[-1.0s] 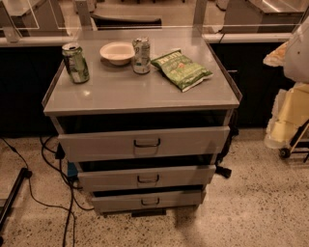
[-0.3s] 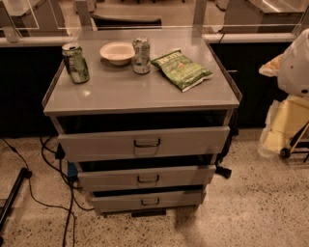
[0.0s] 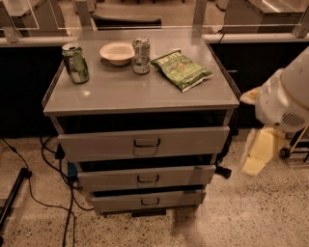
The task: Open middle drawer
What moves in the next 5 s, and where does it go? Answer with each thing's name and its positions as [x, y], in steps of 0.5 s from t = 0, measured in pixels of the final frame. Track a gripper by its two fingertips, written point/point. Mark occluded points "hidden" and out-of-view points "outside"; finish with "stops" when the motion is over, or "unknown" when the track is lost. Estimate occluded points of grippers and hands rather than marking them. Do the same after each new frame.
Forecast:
robot gripper: [240, 99]/[247, 173] [232, 113]/[237, 185] [232, 127]/[237, 199] [229, 146]/[229, 212] [223, 160]/[222, 222] [216, 172]/[215, 230] [211, 177]/[212, 233] [203, 176]/[206, 231] [194, 171]/[197, 227] [188, 167]/[189, 221] [183, 164]/[184, 216]

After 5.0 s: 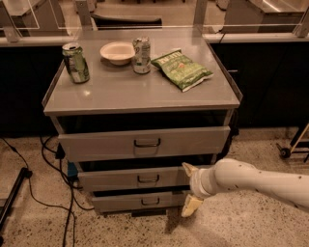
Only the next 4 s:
gray drawer with black handle: [147, 177] [147, 177] [147, 177] [147, 177] [147, 177] [147, 177] [147, 179] [147, 181] [148, 186]
robot gripper: [183, 164]/[184, 216] [179, 158]/[180, 207] [177, 156]/[177, 202] [175, 157]/[175, 199] [175, 159]/[174, 201] [175, 163]/[175, 204] [176, 165]/[178, 207] [177, 168]/[181, 211] [177, 175]/[186, 218]

